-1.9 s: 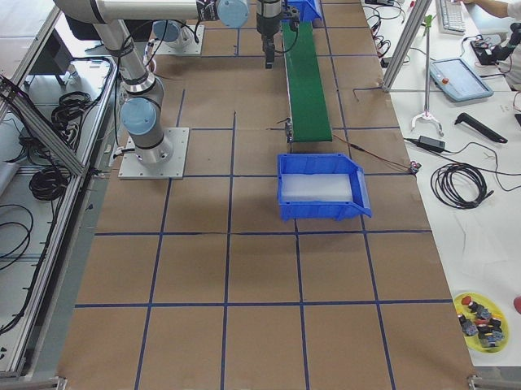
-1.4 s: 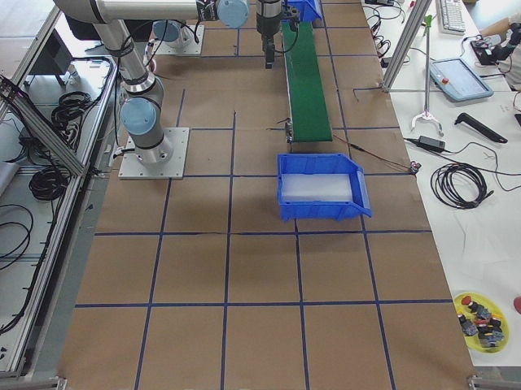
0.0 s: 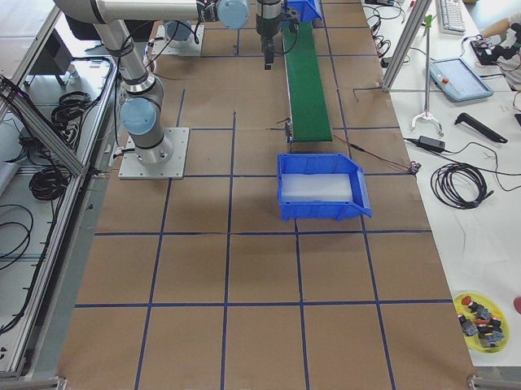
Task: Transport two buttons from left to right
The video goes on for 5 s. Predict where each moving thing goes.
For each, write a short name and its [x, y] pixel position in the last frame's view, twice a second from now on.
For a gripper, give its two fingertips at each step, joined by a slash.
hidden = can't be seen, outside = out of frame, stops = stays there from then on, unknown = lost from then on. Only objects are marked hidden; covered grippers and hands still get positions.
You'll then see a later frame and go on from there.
robot's left gripper: outside outside outside outside outside outside/[271, 4] [271, 1]/[272, 9] [272, 4]/[273, 12] [274, 6]/[274, 12] [274, 7]/[275, 10] outside

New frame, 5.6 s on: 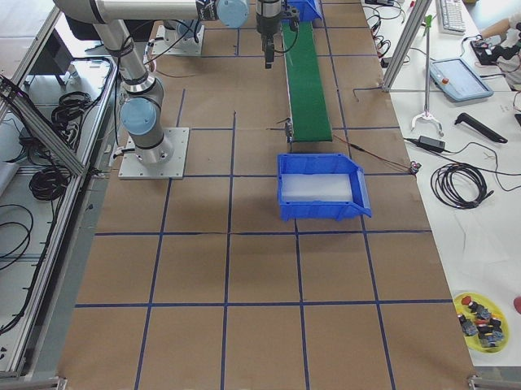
yellow-capped push button: hidden hidden hidden hidden [298, 29] [298, 32] [298, 35] [299, 39] [299, 42] [299, 45] [300, 48]
robot's left gripper: outside outside outside/[291, 2] [293, 19]/[294, 23] [294, 28]/[295, 32] [294, 27]/[296, 33] [295, 12]/[298, 21] outside/[291, 5] outside outside outside

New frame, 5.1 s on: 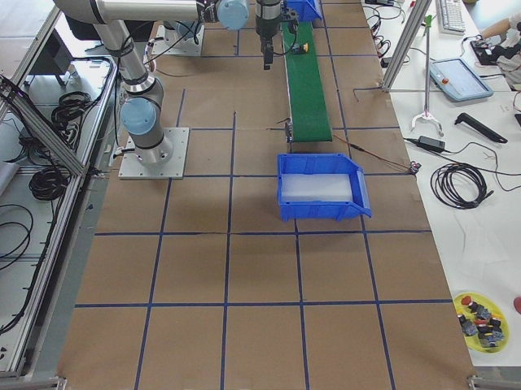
yellow-capped push button: [300, 49] [300, 52] [300, 55] [301, 58] [301, 62] [302, 65] [303, 69] [303, 72] [304, 75] [304, 80] [305, 82]
robot's left gripper: outside outside outside/[294, 7] [295, 3]/[296, 11] [295, 5]/[296, 11] [296, 3]/[296, 5] outside outside outside [291, 11]/[292, 13] [297, 18]/[298, 21]
robot's right gripper: [264, 52]/[267, 69] [264, 53]/[267, 69] [264, 53]/[266, 69] [264, 52]/[267, 69] [264, 53]/[267, 69] [264, 52]/[267, 69] [264, 53]/[267, 69] [269, 56]/[272, 72] [281, 60]/[284, 77] [293, 68]/[296, 85] [302, 74]/[305, 93]

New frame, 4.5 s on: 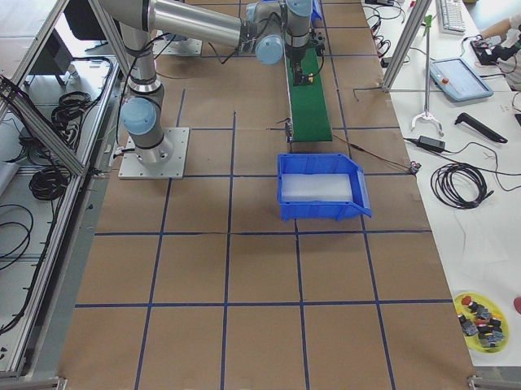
yellow-capped push button: [304, 80] [305, 82] [305, 85] [306, 89] [306, 92] [306, 96] [307, 99] [307, 102] [308, 106] [309, 109] [314, 106]
robot's left gripper: [291, 10]/[292, 13] [297, 18]/[298, 21] [300, 23]/[301, 26] [300, 26]/[301, 29] [300, 17]/[302, 25] outside/[293, 9] outside outside stops
robot's right gripper: [293, 68]/[296, 85] [302, 74]/[305, 92] [301, 78]/[304, 96] [302, 79]/[304, 97] [304, 81]/[306, 99] [306, 85]/[308, 102] [306, 87]/[308, 104] [305, 91]/[307, 109] [305, 96]/[306, 113] [305, 104]/[306, 117] [309, 106]/[310, 113]

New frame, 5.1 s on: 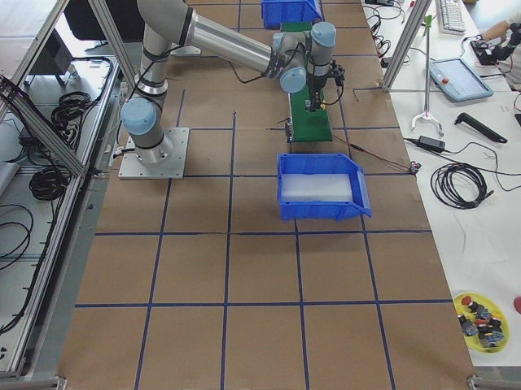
yellow-capped push button: [315, 106] [316, 135] [315, 162] [307, 178] [302, 186] [300, 190] stops
red-capped push button: hidden hidden [301, 52] [302, 55] [303, 58] [303, 61] [303, 64] hidden hidden [305, 76] [306, 78]
robot's right gripper: [311, 104]/[313, 111] [317, 116]/[318, 124] [312, 160]/[313, 169] [303, 177]/[305, 186] [298, 184]/[300, 193] [296, 188]/[298, 197] [296, 182]/[300, 201] [309, 169]/[312, 190] [325, 118]/[328, 138] [316, 95]/[318, 113] [310, 85]/[311, 103]

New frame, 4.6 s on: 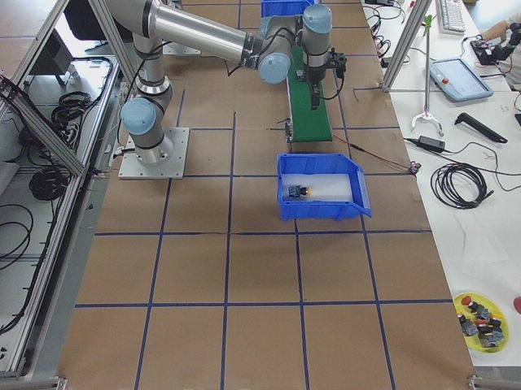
red-capped push button: [305, 76] [306, 79] [307, 82] [307, 86] [307, 90] [308, 93] [308, 97] [309, 100] [310, 104] [310, 107] [310, 110]
robot's right gripper: [313, 91]/[314, 109] [309, 85]/[310, 102] [308, 87]/[309, 104] [308, 87]/[309, 104] [309, 91]/[310, 108] [309, 92]/[310, 109] [309, 92]/[309, 110] [309, 91]/[310, 108] [309, 90]/[310, 107] [307, 96]/[309, 112] [305, 104]/[306, 119]

